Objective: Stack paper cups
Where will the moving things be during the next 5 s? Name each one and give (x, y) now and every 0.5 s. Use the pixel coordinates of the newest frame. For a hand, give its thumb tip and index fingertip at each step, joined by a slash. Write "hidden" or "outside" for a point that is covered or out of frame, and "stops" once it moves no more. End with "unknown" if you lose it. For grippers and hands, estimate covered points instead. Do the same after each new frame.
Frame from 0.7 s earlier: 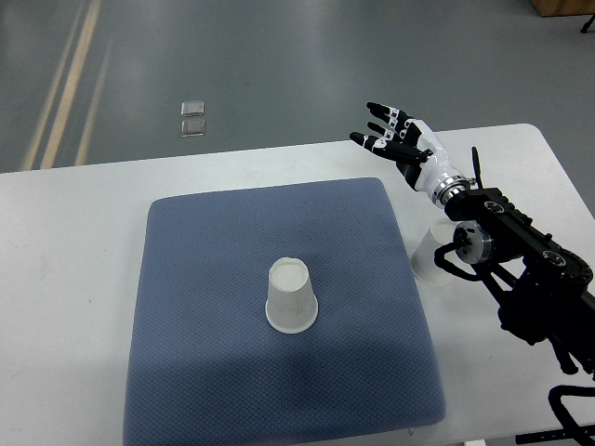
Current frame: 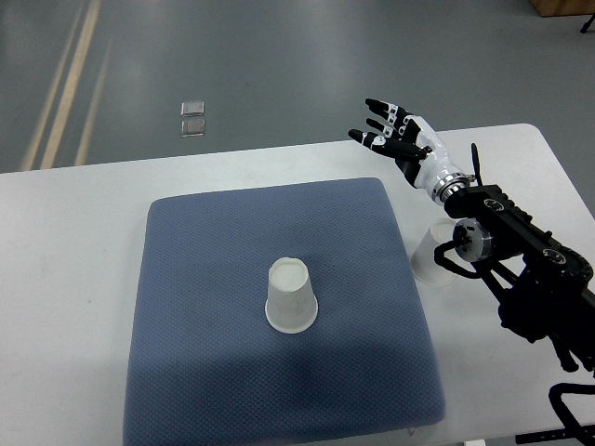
white paper cup: (437, 253) (437, 253) (437, 253) (437, 253) (437, 253) (437, 253) (437, 253) (436, 252) (433, 240) (395, 198) (333, 196)
white and black robot hand: (350, 133)/(366, 101) (353, 137)/(364, 101) (356, 142)/(361, 101) (359, 146)/(359, 102) (412, 212)/(388, 167) (441, 247)/(406, 204) (455, 257)/(418, 219) (456, 255)/(423, 222) (450, 240)/(420, 211) (417, 195)/(385, 163) (359, 190)/(319, 159)

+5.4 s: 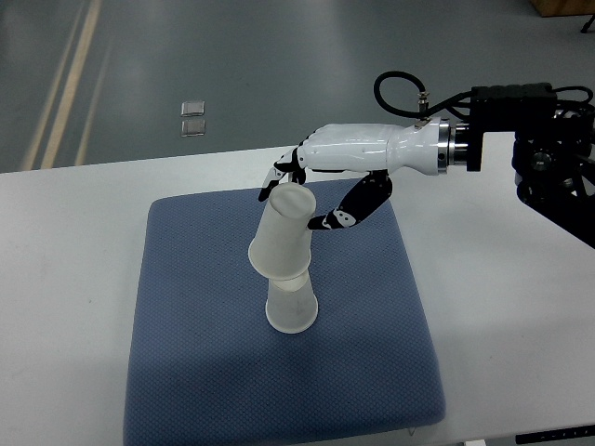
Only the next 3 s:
white paper cup: (283, 233) (287, 254) (287, 260) (286, 260) (287, 274) (291, 291) (291, 291)
white and black robot hand: (309, 225)/(260, 199) (311, 245)/(261, 225) (311, 252)/(261, 231) (309, 252)/(260, 232) (314, 260)/(261, 236) (324, 237)/(271, 199) (346, 164)/(334, 118)

